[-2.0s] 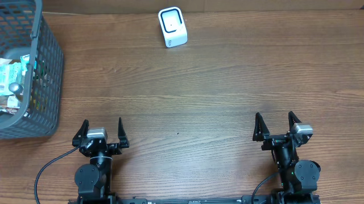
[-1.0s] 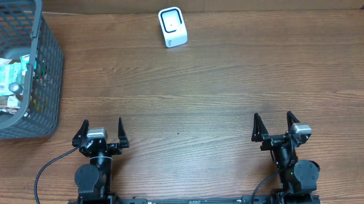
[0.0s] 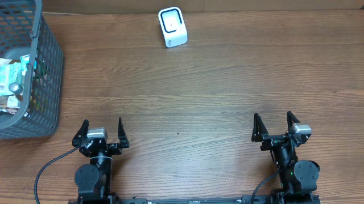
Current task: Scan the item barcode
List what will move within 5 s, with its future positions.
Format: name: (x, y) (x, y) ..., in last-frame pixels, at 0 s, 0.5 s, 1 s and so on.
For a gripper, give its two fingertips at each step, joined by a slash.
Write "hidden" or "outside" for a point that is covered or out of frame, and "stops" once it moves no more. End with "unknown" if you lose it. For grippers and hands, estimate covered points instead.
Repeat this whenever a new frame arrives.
robot's left gripper: (88, 121)/(119, 119) (88, 121)/(119, 119) (88, 121)/(119, 119) (88, 121)/(119, 119) (88, 121)/(119, 119) (88, 121)/(119, 119) (88, 121)/(119, 119) (88, 121)/(119, 119) (88, 121)/(119, 119) (90, 120)/(122, 119) (89, 110)/(127, 119)

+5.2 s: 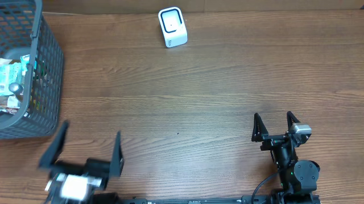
robot's left gripper: (63, 122)/(114, 132) outside/(54, 149) outside/(14, 33) outside/(55, 11) outside/(29, 41) outside/(14, 59) outside/(19, 70) (5, 100)/(33, 83) (13, 100)/(36, 86) (16, 97)/(33, 86) (17, 96)/(32, 86)

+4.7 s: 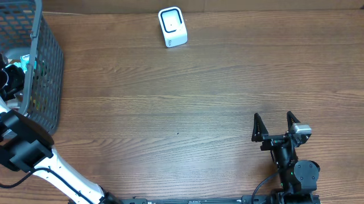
yellow bottle with silver cap: (25, 96) (26, 96) (28, 94) (10, 73) (21, 52) (49, 39) (140, 60) (205, 82) (222, 95) (223, 99) (225, 102)
robot's left gripper: (17, 96)/(33, 86) (19, 96)/(34, 87) (23, 94)/(33, 87) outside/(1, 62) outside (33, 33)/(47, 28) (140, 52)/(153, 53) (204, 72)/(215, 74) (216, 85)/(226, 86) (221, 91)/(231, 91) (219, 97)/(229, 96)

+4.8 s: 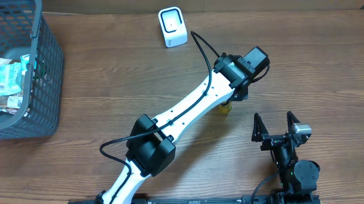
robot's left gripper: (221, 94)/(231, 93) (217, 96)/(227, 95) (213, 97)/(232, 97) (215, 87)/(244, 90) (188, 41)/(222, 48) (50, 13)/(93, 6) outside/(4, 24) outside/(15, 42) (5, 73)/(31, 57) (24, 76)/(47, 62) (31, 79)/(52, 65)

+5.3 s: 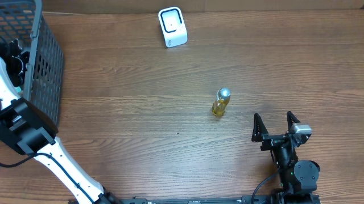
small jar with green lid: (38, 70) (38, 70) (36, 67) (33, 63) hidden (73, 60) (135, 75) (181, 95) (187, 107) stops
small teal tissue pack: hidden hidden hidden hidden hidden (156, 151) (194, 151) stops
robot's left gripper: (33, 78)/(51, 66) (35, 77)/(49, 67) (32, 77)/(47, 68) outside/(13, 45) outside/(2, 36) (58, 60)/(79, 53) (124, 68)/(145, 69) (173, 87)/(192, 92) (177, 101)/(194, 105) stops

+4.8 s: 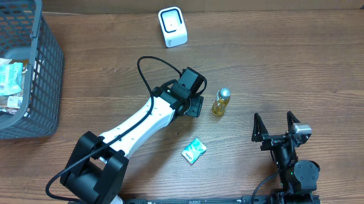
small jar with green lid: (188, 107) (189, 108) (191, 108) (191, 108) (192, 109) (195, 109) (197, 110) (197, 110) hidden (197, 110) (197, 110)
robot's left gripper: (179, 101)/(196, 105) (180, 102)/(197, 106) (183, 104)/(200, 108) (184, 104)/(200, 108) (184, 104)/(201, 108) (189, 107)/(205, 111) (185, 107)/(210, 113) (180, 99)/(207, 105) (173, 113)/(200, 125) (187, 132)/(211, 150) (190, 150)/(196, 154)

